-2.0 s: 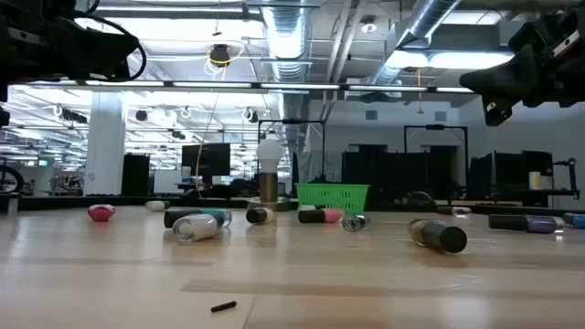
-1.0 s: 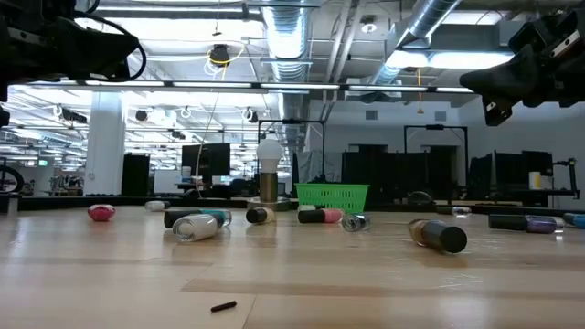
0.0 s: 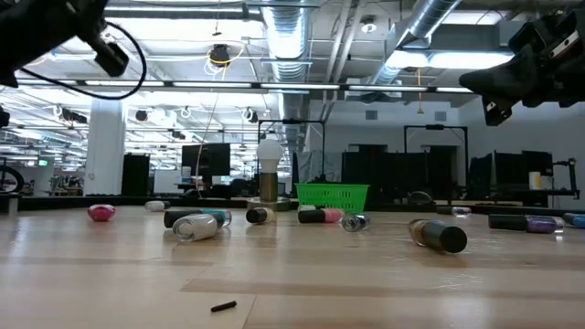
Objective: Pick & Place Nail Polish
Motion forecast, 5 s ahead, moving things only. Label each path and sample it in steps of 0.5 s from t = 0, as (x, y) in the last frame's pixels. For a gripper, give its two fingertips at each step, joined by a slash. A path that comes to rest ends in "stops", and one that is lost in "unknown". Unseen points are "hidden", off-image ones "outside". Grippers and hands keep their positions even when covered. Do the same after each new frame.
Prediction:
white nail polish bottle: (158, 206) (158, 206) (158, 206) (158, 206) (158, 206) (158, 206) (174, 187) (252, 91) (322, 94) (334, 129) (332, 151)
robot's left gripper: outside (153, 9)/(153, 8) (192, 55)/(193, 54) (158, 153)/(179, 150) (148, 196)/(173, 194) (148, 216)/(164, 217) (163, 203)/(173, 201) (254, 96)/(259, 88) (331, 88)/(337, 81) (330, 135)/(336, 135) (325, 154)/(329, 156)
robot's right gripper: (460, 82)/(460, 82) (458, 75)/(458, 75) (468, 18)/(468, 18) stops

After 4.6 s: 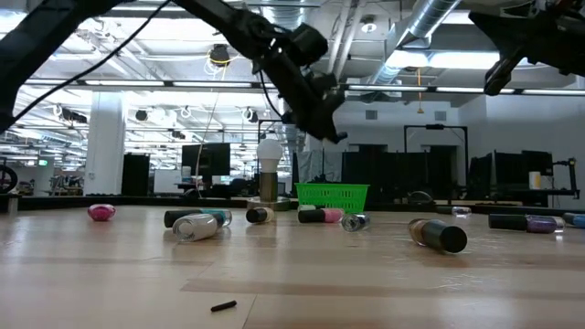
white nail polish bottle: (334, 138) (332, 154) (330, 170) hidden hidden hidden hidden hidden hidden hidden hidden
pale lilac nail polish bottle: (454, 211) (454, 211) (454, 211) (454, 211) (454, 211) (454, 211) (454, 211) (454, 211) (453, 211) (443, 199) (409, 168)
robot's left gripper: (329, 144)/(334, 144) (325, 154)/(329, 156) (326, 171)/(329, 174) (326, 172)/(329, 175) (325, 171)/(329, 174) (299, 25)/(310, 16) (211, 7)/outside (201, 53)/(208, 32) (201, 53)/(208, 33) (201, 53)/(208, 33) (195, 57)/(201, 37)
robot's right gripper: (470, 15)/(470, 15) (470, 15)/(470, 15) (470, 15)/(470, 15) (469, 16)/(469, 16) (469, 16)/(469, 16) (432, 61)/(434, 66) (424, 141)/(437, 142) (444, 200)/(453, 198) (440, 214)/(445, 212) (445, 218)/(446, 217) (394, 150)/(396, 150)

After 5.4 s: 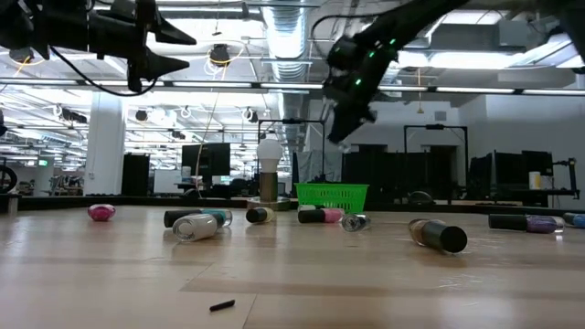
pale lilac nail polish bottle: (339, 143) (335, 179) hidden hidden hidden hidden hidden hidden hidden hidden hidden
blue nail polish bottle: (576, 220) (576, 220) (576, 220) (576, 220) (575, 220) (572, 221) (569, 221) (457, 183) (354, 162) (333, 180) hidden
robot's right gripper: (332, 143)/(333, 144) (328, 176)/(334, 178) (387, 138)/(402, 145) (494, 186)/(527, 189) (552, 224)/outside (561, 235)/outside (563, 235)/(569, 234) (435, 185)/(440, 186) (333, 149)/(336, 151) (327, 179)/(332, 179) (361, 125)/(370, 130)

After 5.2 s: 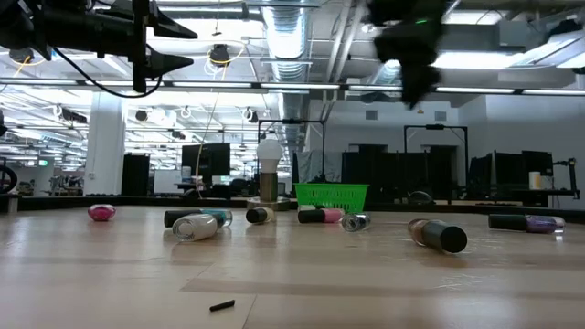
purple nail polish bottle: (526, 223) (526, 223) (528, 223) (524, 220) (489, 206) (382, 172) (337, 169) hidden hidden hidden hidden
robot's left gripper: (195, 61)/(198, 38) (195, 62)/(198, 38) (197, 68)/(202, 45) (198, 68)/(202, 45) (198, 68)/(202, 45) (198, 68)/(202, 45) (198, 69)/(202, 46) (204, 83)/(207, 59) (163, 119)/(142, 100) (126, 196)/(85, 192) (121, 225)/(84, 226)
robot's right gripper: (407, 103)/(414, 111) (492, 156)/(485, 169) (518, 235)/(500, 232) (514, 237)/(511, 236) (449, 197)/(447, 198) (336, 140)/(337, 140) (327, 179)/(328, 180) (326, 153)/(330, 155) (343, 87)/(346, 91) (352, 78)/(355, 84) (354, 79)/(355, 85)

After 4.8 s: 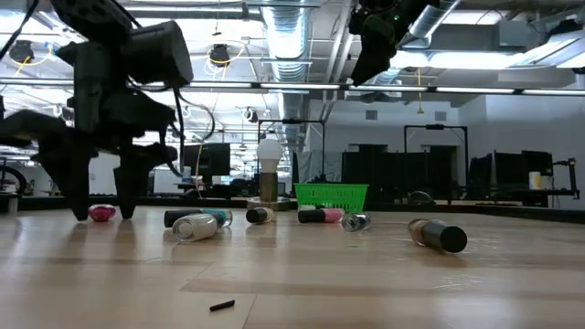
magenta nail polish bottle: (101, 213) (102, 212) (157, 182) (248, 132) (327, 114) (327, 149) hidden hidden hidden hidden hidden
robot's left gripper: (124, 217)/(83, 217) (115, 227)/(94, 227) (125, 214)/(113, 214) (271, 122)/(269, 122) (335, 102)/(338, 102) (335, 153)/(338, 153) (331, 157)/(338, 157) (311, 156)/(325, 154) (301, 175)/(319, 174) (299, 193)/(317, 194) (301, 208)/(320, 210)
robot's right gripper: (352, 78)/(354, 84) (358, 81)/(359, 87) (363, 65)/(363, 72) (387, 14)/(387, 22) (401, 6)/(400, 14) (402, 7)/(402, 16) (402, 7)/(402, 16) (407, 11)/(407, 19) stops

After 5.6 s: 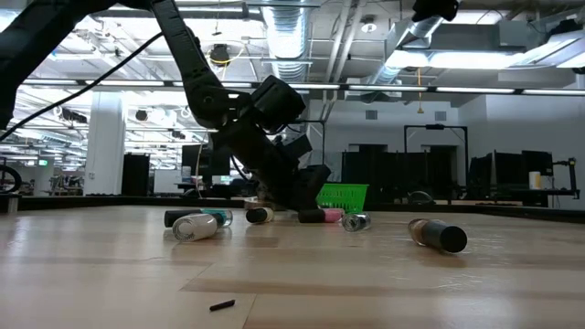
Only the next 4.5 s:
pale green nail polish bottle: (314, 209) (319, 198) (313, 146) (317, 164) hidden hidden hidden hidden hidden hidden
robot's left gripper: (304, 216)/(313, 217) (318, 199)/(324, 198) (309, 149)/(315, 149) (316, 168)/(322, 167) (312, 171)/(321, 170) (308, 171)/(321, 170) (296, 106)/(301, 98) (213, 162)/(215, 153) (189, 224)/(194, 221) (181, 240)/(183, 241)
robot's right gripper: (414, 11)/(413, 21) (414, 6)/(413, 16) (412, 2)/(410, 13) (412, 3)/(410, 13) (412, 3)/(410, 13) (412, 1)/(410, 12) outside/(409, 7) outside/(405, 4) stops

